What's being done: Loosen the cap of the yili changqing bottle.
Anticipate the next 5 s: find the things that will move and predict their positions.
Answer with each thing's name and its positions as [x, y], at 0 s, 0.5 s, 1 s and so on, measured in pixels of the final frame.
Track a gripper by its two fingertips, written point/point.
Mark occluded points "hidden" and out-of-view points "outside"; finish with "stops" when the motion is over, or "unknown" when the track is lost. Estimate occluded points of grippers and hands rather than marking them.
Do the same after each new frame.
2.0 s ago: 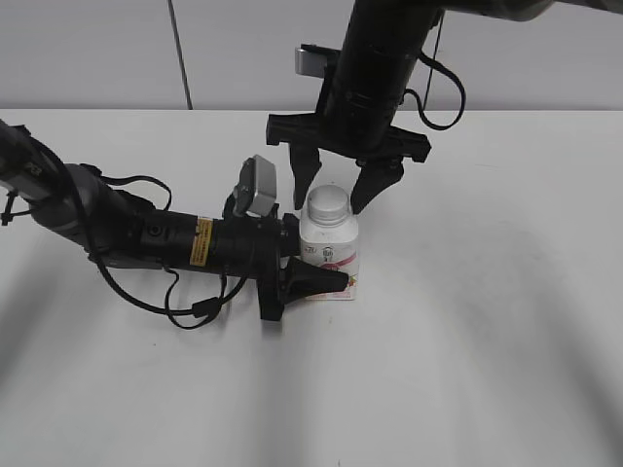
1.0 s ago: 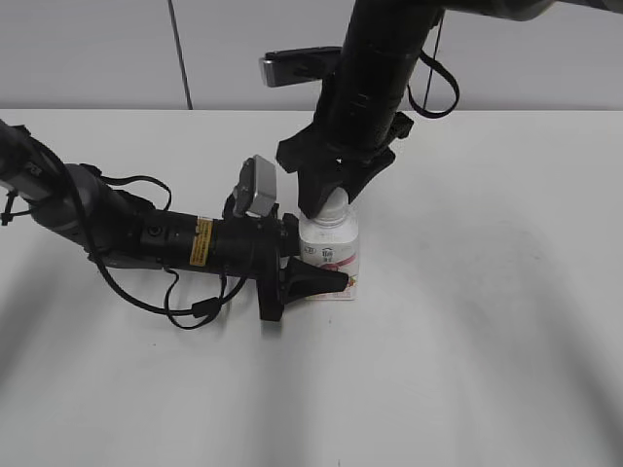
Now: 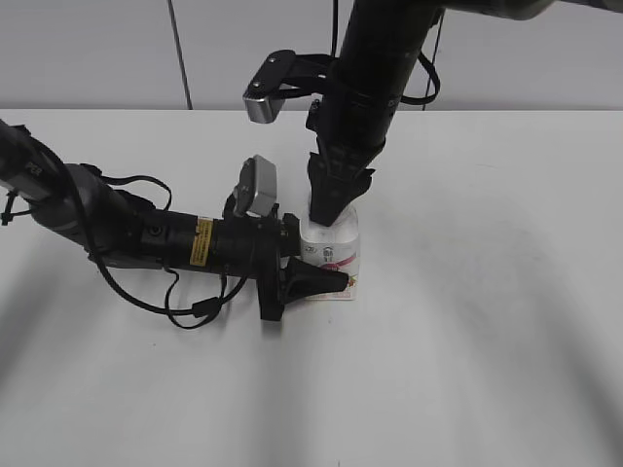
white bottle cap: [329, 201] [329, 194] [349, 160] [384, 149] [480, 184] [562, 246] [557, 254] [548, 261] [540, 265] [533, 268] [533, 268]
robot's right gripper: [322, 218]/[326, 193] [322, 208]/[326, 183] [333, 175]/[351, 153] [366, 161]/[394, 145] [454, 190]/[487, 184] [540, 245]/[576, 246] [528, 264]/[561, 265] [526, 259]/[559, 261] [522, 269]/[555, 270] [517, 268]/[563, 270] [526, 208]/[574, 211]

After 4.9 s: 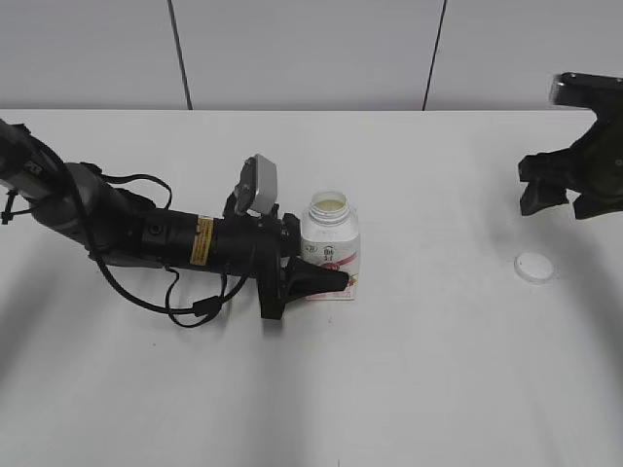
robot's left gripper: [343, 261]/[347, 285] [344, 252]/[351, 285] [350, 225]/[356, 260] [352, 166]/[361, 199] [249, 54]/[282, 86] [78, 102]/[133, 118] [15, 133]/[80, 134] outside/[49, 171] outside outside outside
robot's right gripper: [525, 213]/[573, 215] [527, 204]/[575, 206] [527, 200]/[575, 202] [535, 184]/[585, 186] [550, 173]/[602, 175] [560, 177]/[614, 179] [582, 213]/outside [621, 241]/outside outside outside outside

